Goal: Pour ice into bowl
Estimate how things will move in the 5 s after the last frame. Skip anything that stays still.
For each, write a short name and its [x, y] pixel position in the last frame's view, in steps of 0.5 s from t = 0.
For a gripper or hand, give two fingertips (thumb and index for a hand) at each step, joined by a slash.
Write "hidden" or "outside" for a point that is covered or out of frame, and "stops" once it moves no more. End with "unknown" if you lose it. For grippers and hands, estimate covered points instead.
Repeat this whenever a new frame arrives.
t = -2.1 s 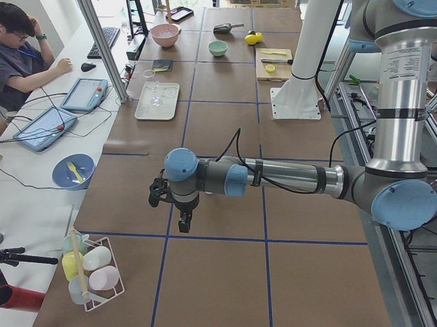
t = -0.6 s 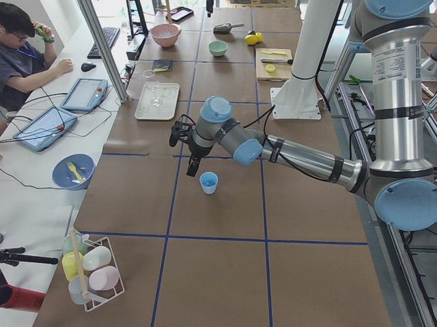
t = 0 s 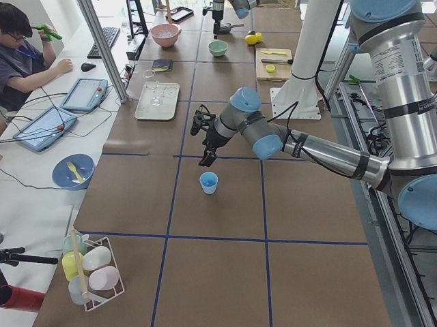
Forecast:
green bowl: [218, 48] [218, 48] [218, 48] [218, 46] [215, 42] [213, 48] [216, 65] [217, 82] [213, 99] [212, 110] [213, 116]
green handheld tool: [49, 32] [47, 32] [44, 33] [37, 29] [31, 25] [34, 27] [43, 32] [48, 36] stops
hand on the left: [43, 29]/[46, 25] [41, 30]/[43, 26] [39, 31]/[39, 26] [35, 29]/[35, 25] [31, 28]/[30, 23] [33, 29]/[33, 25] [38, 32]/[42, 28] [42, 33]/[47, 30] stops
robot's left gripper: [201, 165]/[204, 146] [200, 167]/[203, 148] [202, 170]/[205, 151] [212, 172]/[213, 154] [225, 174]/[224, 156] [232, 177]/[230, 160] [230, 188]/[227, 171] [227, 193]/[225, 176] stops
robot's right gripper: [217, 40]/[219, 36] [220, 49]/[222, 44] [220, 49]/[222, 47] [221, 47]/[221, 46] [219, 41]/[219, 41] [215, 46]/[215, 45] [220, 64]/[220, 64] [224, 79]/[224, 79] [218, 97]/[218, 97] [219, 109]/[220, 108] [218, 115]/[218, 115]

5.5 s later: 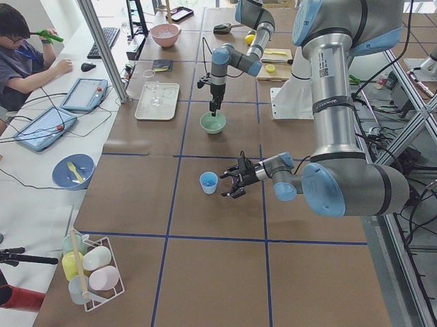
light blue cup: [209, 183] [208, 183] [207, 184] [206, 184] [205, 183] [203, 179] [198, 161] [193, 143] [192, 130] [197, 123] [204, 120]
green handheld tool: [48, 36] [46, 35] [43, 34] [42, 34] stops
hand on the left: [42, 34]/[48, 31] [39, 33]/[43, 29] [37, 32]/[39, 27] [36, 32]/[37, 26] stops
robot's left gripper: [222, 195]/[220, 179] [215, 197]/[213, 180] [211, 198]/[208, 181] [206, 196]/[204, 180] [203, 196]/[201, 180] [198, 191]/[197, 180] [188, 173]/[190, 162] [185, 153]/[189, 145] [185, 136]/[189, 130] [190, 127]/[194, 125] [197, 121]/[201, 124]
robot's right gripper: [214, 117]/[219, 111] [214, 116]/[220, 108] [215, 112]/[220, 104] [213, 104]/[219, 97] [212, 101]/[218, 93] [210, 90]/[216, 84] [210, 83]/[216, 77] [212, 81]/[217, 75] [213, 80]/[218, 74] stops

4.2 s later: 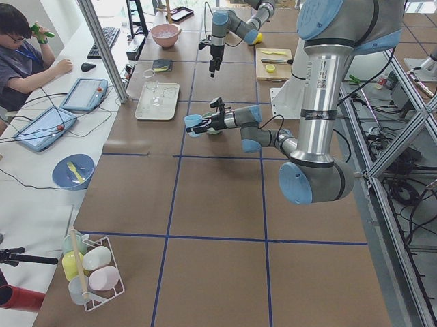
light blue cup: [193, 125] [200, 122] [205, 119] [206, 120] [206, 120] [206, 119] [207, 117] [207, 116] [210, 113] [213, 110] [217, 108]
robot's left gripper: [187, 131]/[191, 127] [193, 124]/[197, 124] [199, 120]/[203, 124] [200, 117]/[203, 126] [200, 114]/[202, 126] [200, 111]/[202, 124] [200, 110]/[202, 123] [200, 109]/[202, 122] [201, 108]/[202, 119] [206, 107]/[208, 115] [210, 108]/[213, 112]

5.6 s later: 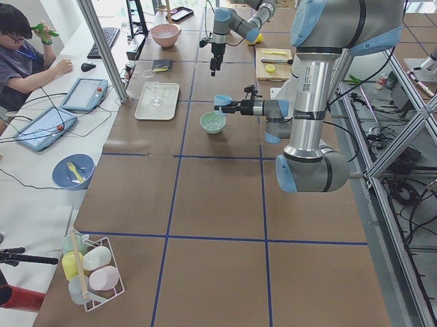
light blue cup: [222, 105] [222, 104] [223, 103] [221, 120] [218, 136] [215, 150] [213, 163] [212, 167] [210, 171] [209, 176] [208, 177]
robot's left gripper: [215, 108]/[218, 106] [216, 106]/[220, 99] [216, 110]/[219, 102] [214, 125]/[218, 118] [210, 146]/[213, 139] [206, 160]/[209, 152] [207, 171]/[209, 160] [207, 178]/[209, 167] [204, 184]/[206, 173] stops
robot's right gripper: [214, 78]/[219, 73] [214, 78]/[219, 73] [214, 78]/[219, 73] [215, 78]/[219, 73] [215, 78]/[219, 73] [215, 78]/[220, 73] [217, 80]/[221, 75] [219, 89]/[224, 84] [219, 99]/[224, 93] [219, 102]/[225, 97] [219, 104]/[225, 98]

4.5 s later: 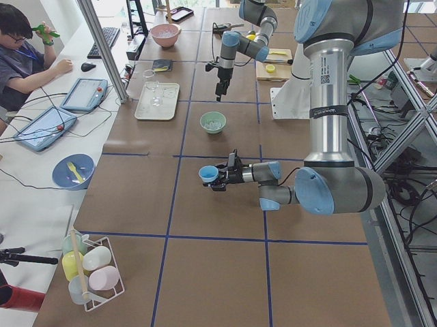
green bowl: [213, 123] [213, 123] [213, 123] [213, 123] [213, 123] [213, 123] [213, 123] [213, 123] [213, 121] [212, 109] [210, 97]
robot's left gripper: [203, 184]/[206, 173] [202, 184]/[205, 173] [202, 187]/[206, 172] [198, 185]/[203, 170] [197, 182]/[202, 167] [194, 178]/[200, 164] [192, 178]/[198, 163] [187, 176]/[195, 162] [179, 178]/[188, 163] [167, 188]/[179, 174] [163, 201]/[175, 187]
robot's right gripper: [219, 102]/[225, 97] [219, 104]/[225, 98] [219, 107]/[225, 101] [218, 112]/[224, 105] [215, 116]/[221, 109] [214, 117]/[220, 110] [214, 119]/[219, 112] [213, 120]/[218, 114] [216, 119]/[216, 118] [215, 113]/[215, 113] [214, 91]/[214, 91]

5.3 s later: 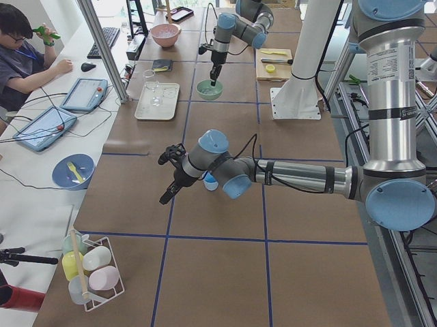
green bowl: [210, 90] [211, 72] [212, 55] [215, 49] [217, 44] stops
robot's left gripper: [167, 207]/[180, 192] [170, 216]/[183, 197] [178, 216]/[187, 195] [179, 220]/[188, 199] [179, 222]/[187, 200] [179, 222]/[187, 200] [178, 222]/[187, 200] [179, 224]/[187, 201] [177, 230]/[185, 207] [180, 242]/[186, 217] [181, 243]/[186, 219]
robot's right gripper: [214, 74]/[214, 74] [212, 60]/[212, 59] [216, 51]/[216, 51] [219, 46]/[219, 46] [219, 43]/[219, 43] [221, 41]/[221, 41] [222, 39]/[223, 35] [222, 30]/[221, 23] [223, 17]/[221, 12] [224, 12]/[223, 8] [222, 5]/[223, 1]

